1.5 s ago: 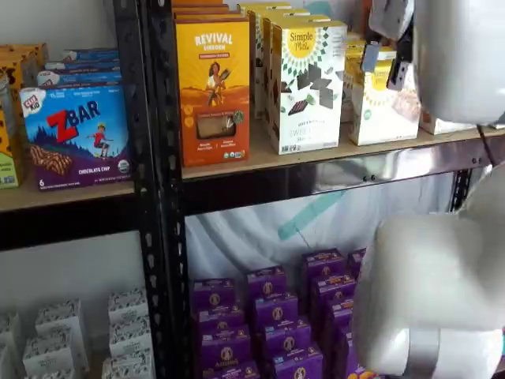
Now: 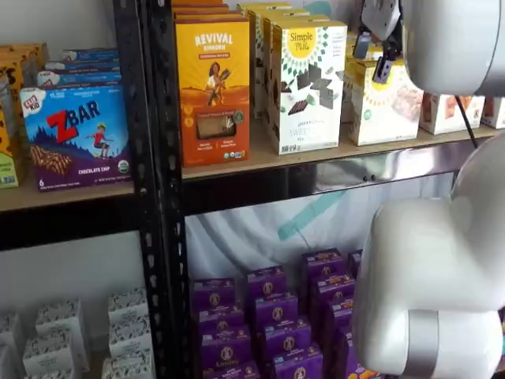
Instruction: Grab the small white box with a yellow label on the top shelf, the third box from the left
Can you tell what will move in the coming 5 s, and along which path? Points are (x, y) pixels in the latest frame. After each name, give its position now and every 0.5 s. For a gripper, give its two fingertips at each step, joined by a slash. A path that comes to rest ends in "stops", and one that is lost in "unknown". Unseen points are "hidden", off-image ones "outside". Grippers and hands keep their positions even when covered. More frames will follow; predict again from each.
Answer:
robot gripper: (358, 57)/(379, 81) (359, 64)/(380, 88) (365, 69)/(386, 93) (368, 74)/(389, 98) (370, 80)/(387, 99) (373, 86)/(384, 99) (374, 90)/(382, 99) (374, 90)/(380, 98) (373, 90)/(380, 98) (374, 89)/(381, 97) (378, 88)/(384, 96)

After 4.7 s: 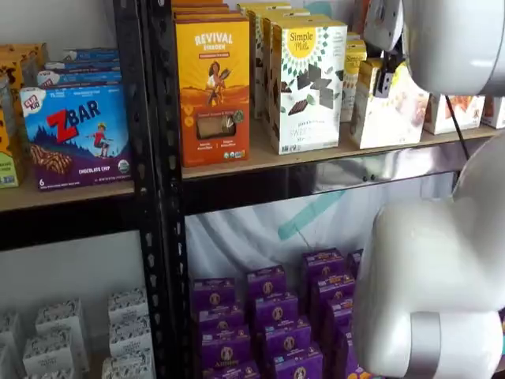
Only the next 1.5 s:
small white box with yellow label: (391, 103) (396, 105) (402, 112) (405, 116)
robot gripper: (374, 88)/(381, 96) (381, 90)/(387, 99) (387, 96)/(394, 105) (390, 100)/(397, 109)

